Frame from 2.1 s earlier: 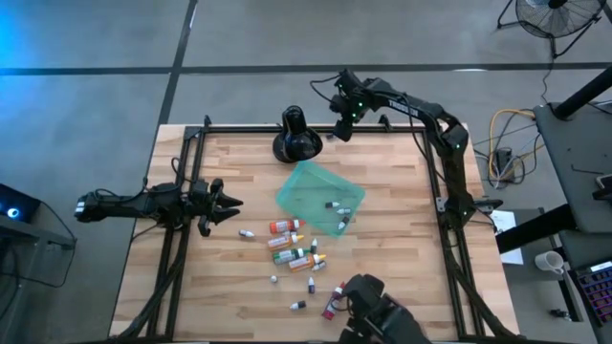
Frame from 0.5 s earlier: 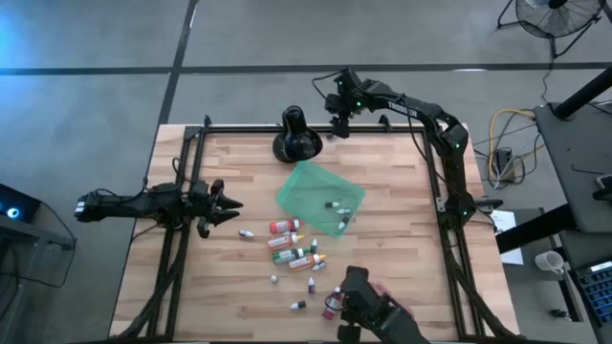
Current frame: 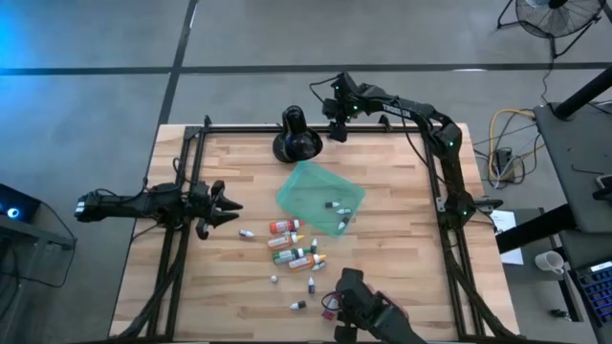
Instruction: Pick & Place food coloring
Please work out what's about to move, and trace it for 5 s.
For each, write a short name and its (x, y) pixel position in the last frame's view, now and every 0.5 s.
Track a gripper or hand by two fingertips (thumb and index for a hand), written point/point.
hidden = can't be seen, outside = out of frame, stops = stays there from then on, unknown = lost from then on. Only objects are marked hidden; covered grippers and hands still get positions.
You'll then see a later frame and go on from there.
small dark red dropper bottle: (331, 136) (331, 136) hidden hidden (331, 136) (331, 136) (331, 136) (331, 136) (330, 136) (337, 105) (345, 66)
hand on the right: (360, 309)/(371, 290) (360, 309)/(371, 289) (360, 310)/(371, 290) (360, 310)/(371, 290) (362, 310)/(373, 291) (363, 311)/(373, 292) (365, 312)/(374, 293) (366, 315)/(376, 296) (364, 317)/(376, 300) (371, 307)/(383, 290) (381, 293)/(392, 275)
robot's right gripper: (326, 128)/(328, 121) (326, 128)/(327, 121) (324, 127)/(327, 120) (325, 130)/(327, 122) (326, 134)/(326, 126) (327, 134)/(326, 126) (331, 140)/(330, 132) (334, 144)/(333, 138) (333, 141)/(334, 139) (334, 112)/(335, 110) (357, 24)/(358, 24)

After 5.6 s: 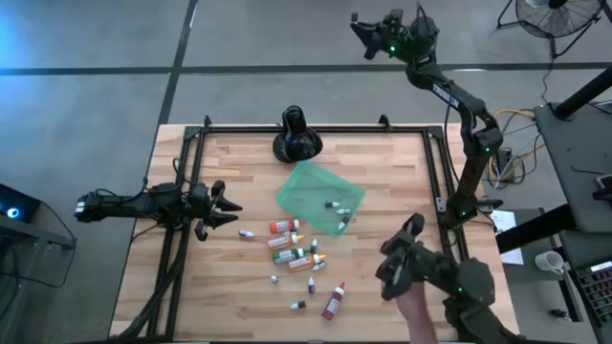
small dark red dropper bottle: (355, 19) (353, 22) (353, 23) (352, 32) (344, 52) (339, 72) (340, 91) (342, 109) (345, 123) (348, 141) (343, 189)
hand on the left: outside outside outside outside outside (284, 342)/(291, 326) (296, 339)/(296, 316) (299, 338)/(290, 312) (279, 342)/(260, 326) outside outside
hand on the right: (392, 277)/(404, 258) (391, 278)/(403, 259) (390, 276)/(403, 257) (387, 281)/(402, 264) (386, 297)/(400, 278) (384, 306)/(399, 287) outside outside outside outside outside
robot's right gripper: (352, 24)/(353, 23) (355, 21)/(356, 21) (355, 23)/(356, 23) (352, 32)/(353, 32) (341, 49)/(342, 48) (344, 75)/(345, 74) (335, 92)/(336, 91) (346, 116)/(346, 114) (347, 125)/(347, 123) (350, 147)/(351, 146) (348, 192)/(348, 190)

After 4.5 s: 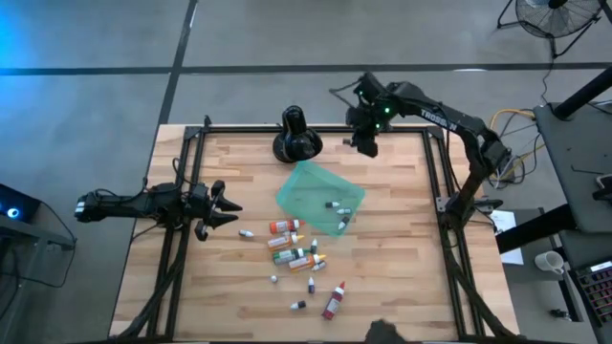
small dark red dropper bottle: (348, 141) (343, 189) (335, 199) (325, 202) stops
robot's right gripper: (350, 147)/(351, 146) (348, 192)/(348, 190) (341, 204)/(341, 201) (337, 203)/(339, 195) (335, 195)/(335, 186) (333, 214)/(331, 204) (340, 254)/(335, 244) (352, 284)/(344, 276) (347, 295)/(337, 286) stops

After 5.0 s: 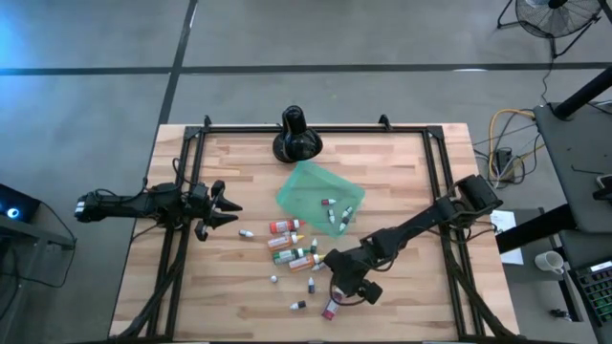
large dark red food coloring bottle: (334, 302) (334, 302) (334, 302) (333, 301) (332, 301) (330, 298) (329, 293) (327, 290) (342, 282) (368, 273) (394, 264)
small navy dropper bottle: (311, 286) (311, 286) (311, 286) (311, 286) (311, 286) (311, 286) (311, 286) (309, 283) (306, 280) (302, 277) (299, 275)
robot's right gripper: (345, 297)/(334, 286) (344, 296)/(335, 288) (342, 296)/(334, 288) (341, 295)/(336, 291) (341, 294)/(336, 289) (342, 293)/(336, 287) (341, 290)/(337, 284) (339, 288)/(335, 282) (346, 271)/(345, 265) (368, 264)/(368, 258) (403, 262)/(407, 257)

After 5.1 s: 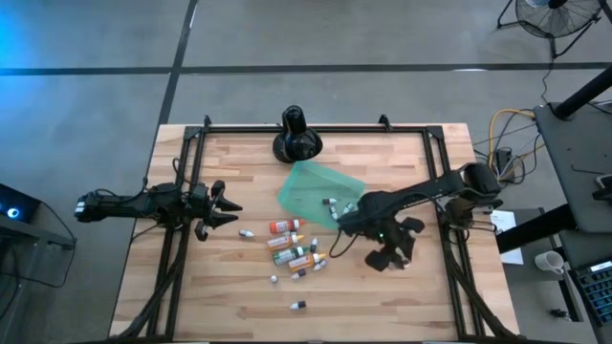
large dark red food coloring bottle: (399, 262) (409, 269) (410, 271) (408, 272) (407, 272) stops
robot's right gripper: (405, 268)/(409, 263) (420, 272)/(424, 267) (418, 273)/(422, 268) (414, 275)/(419, 268) (413, 276)/(419, 270) (412, 277)/(419, 269) (411, 277)/(417, 270) (405, 277)/(411, 269) (401, 274)/(410, 261) (396, 267)/(404, 251) (380, 252)/(386, 235)

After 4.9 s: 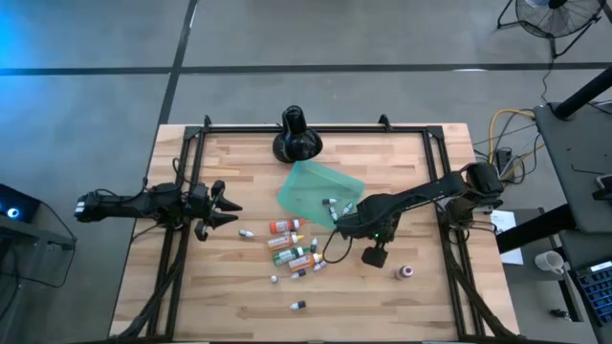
robot's right gripper: (383, 256)/(389, 239) (375, 237)/(378, 219) (371, 238)/(375, 221) (364, 240)/(366, 222) (365, 240)/(364, 222) (365, 240)/(363, 222) (363, 241)/(358, 222) (359, 241)/(356, 223) (356, 238)/(355, 220) (370, 233)/(370, 217) (392, 258)/(392, 240)

